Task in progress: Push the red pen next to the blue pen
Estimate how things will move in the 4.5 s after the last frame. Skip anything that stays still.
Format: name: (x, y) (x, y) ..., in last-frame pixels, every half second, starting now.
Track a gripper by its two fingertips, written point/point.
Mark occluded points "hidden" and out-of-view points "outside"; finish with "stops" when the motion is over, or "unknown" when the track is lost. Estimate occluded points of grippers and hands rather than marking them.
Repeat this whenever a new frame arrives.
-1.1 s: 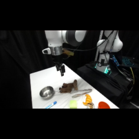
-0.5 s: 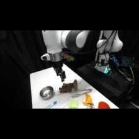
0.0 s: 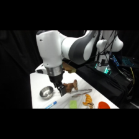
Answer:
black robot gripper: (62, 96)/(56, 88) (66, 113)/(60, 105) outside outside outside outside outside outside outside (34, 112)/(38, 103)

